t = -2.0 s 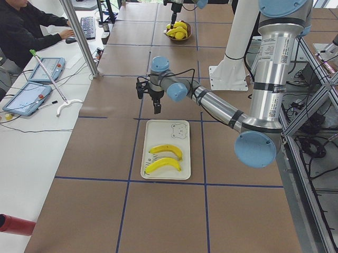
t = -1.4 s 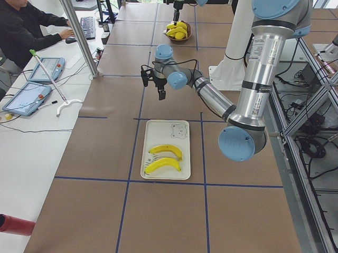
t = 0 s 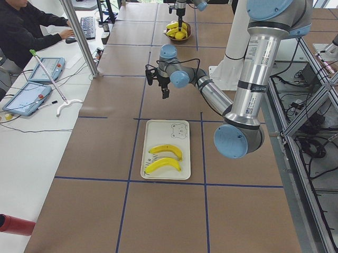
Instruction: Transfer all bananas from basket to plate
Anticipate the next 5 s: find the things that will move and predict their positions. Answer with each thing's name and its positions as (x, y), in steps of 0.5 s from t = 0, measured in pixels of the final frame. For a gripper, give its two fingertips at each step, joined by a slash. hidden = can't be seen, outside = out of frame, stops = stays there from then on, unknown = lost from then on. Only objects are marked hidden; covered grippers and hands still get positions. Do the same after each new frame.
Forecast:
yellow banana: (177, 31) (177, 31) (177, 30) (176, 29) (171, 27) (168, 27) (171, 36) (173, 45) (175, 50) stops
robot's left gripper: (164, 98)/(160, 87) (164, 99)/(160, 87) (164, 99)/(160, 87) (164, 98)/(161, 87) (164, 96)/(161, 85) (167, 83)/(164, 71) (168, 66)/(164, 53) (169, 58)/(165, 45) (172, 56)/(168, 44) (173, 56)/(169, 44) (172, 55)/(170, 46)
robot's right gripper: (179, 31)/(179, 26) (180, 32)/(180, 28) (180, 32)/(180, 30) (180, 28)/(180, 26) (177, 20)/(177, 19) (171, 28)/(171, 27) (174, 41)/(174, 41) (178, 49)/(178, 48) stops

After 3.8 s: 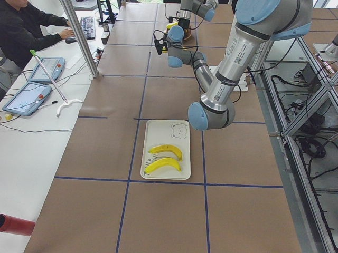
yellow banana: (175, 50) (176, 50) (177, 50) (175, 55) (172, 62) (170, 76) (166, 111) (165, 121) (164, 132) (163, 141) (163, 141)
robot's left gripper: (170, 57)/(167, 44) (172, 56)/(169, 44) (173, 56)/(169, 44) (171, 53)/(170, 48) (171, 55)/(170, 50) (160, 75)/(159, 70) (161, 113)/(160, 109) (161, 128)/(160, 123) (157, 137)/(157, 133) (159, 141)/(158, 129) (160, 125)/(158, 112)
robot's right gripper: (179, 49)/(179, 49) (180, 49)/(180, 49) (180, 49)/(180, 49) (181, 49)/(180, 48) (181, 46)/(180, 45) (177, 39)/(177, 39) (171, 36)/(172, 35) (169, 34)/(170, 33) (169, 34)/(170, 32) (169, 34)/(171, 32) (173, 30)/(173, 27)

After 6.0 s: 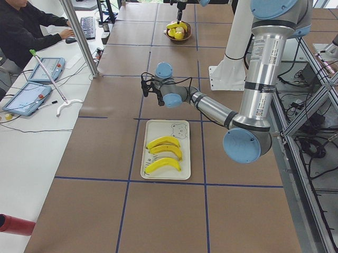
yellow banana: (177, 26) (177, 26) (177, 24) (176, 20) (174, 15) (173, 18) (171, 29) (168, 39) (172, 43) (176, 47) (180, 50)
robot's left gripper: (160, 104)/(157, 91) (160, 104)/(156, 90) (160, 103)/(157, 90) (159, 103)/(156, 90) (160, 103)/(156, 90) (160, 95)/(157, 82) (161, 77)/(156, 65) (164, 66)/(159, 53) (169, 60)/(164, 47) (175, 59)/(170, 46) (177, 58)/(172, 46)
robot's right gripper: (178, 24)/(178, 19) (179, 25)/(179, 20) (179, 26)/(180, 22) (180, 25)/(180, 23) (179, 15)/(179, 14) (172, 11)/(172, 11) (167, 22)/(167, 22) (171, 38)/(171, 38) (182, 51)/(182, 52) (186, 54)/(185, 54) (185, 53)/(184, 54)

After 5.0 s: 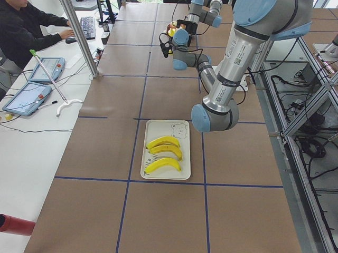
yellow banana: (181, 51) (181, 51) (180, 51) (176, 55) (168, 65) (168, 89) (168, 114) (167, 132) stops
robot's left gripper: (177, 58)/(172, 46) (177, 57)/(173, 46) (176, 55)/(174, 50) (173, 54)/(171, 50) (162, 67)/(161, 63) (159, 104)/(157, 100) (161, 125)/(160, 121) (160, 132)/(157, 121) (149, 136)/(148, 122) (139, 157)/(142, 141) (146, 175)/(148, 156)
robot's right gripper: (185, 53)/(184, 54) (184, 53)/(184, 53) (184, 52)/(184, 53) (185, 49)/(184, 50) (183, 44)/(182, 46) (176, 40)/(176, 41) (167, 32)/(167, 31) (162, 25)/(162, 22) (160, 14)/(158, 9) (162, 3)/outside outside

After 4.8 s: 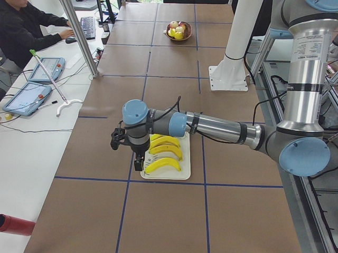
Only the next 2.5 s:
robot's left gripper: (141, 168)/(145, 151) (151, 181)/(152, 161) (154, 186)/(156, 166) stops

